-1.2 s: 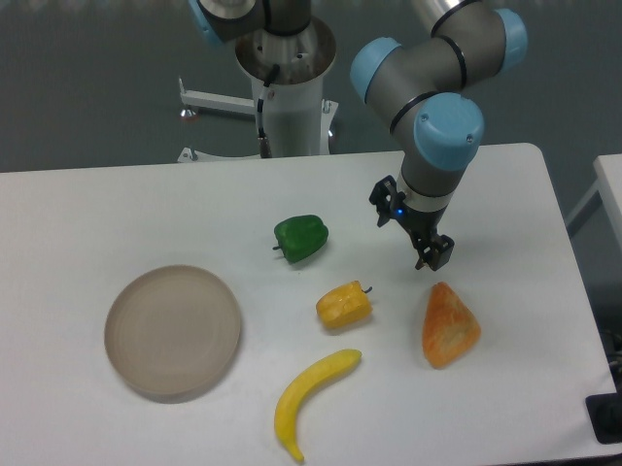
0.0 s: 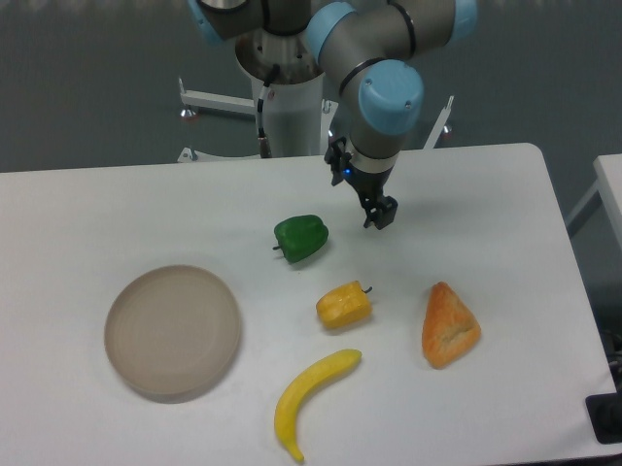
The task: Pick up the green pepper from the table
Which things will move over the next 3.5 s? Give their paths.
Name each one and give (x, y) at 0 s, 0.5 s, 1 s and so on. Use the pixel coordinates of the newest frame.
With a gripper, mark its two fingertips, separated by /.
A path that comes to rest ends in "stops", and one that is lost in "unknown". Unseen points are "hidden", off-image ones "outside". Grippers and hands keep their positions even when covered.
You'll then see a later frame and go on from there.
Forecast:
green pepper: (301, 238) (301, 238) (301, 238) (302, 238) (317, 237) (370, 234) (374, 240) (379, 250)
gripper: (369, 223)/(339, 185) (341, 229)/(313, 191) (320, 242)/(291, 206) (315, 251)/(288, 215) (319, 243)/(311, 233) (379, 235)/(369, 227) (391, 247)/(381, 238) (379, 259)/(372, 249)

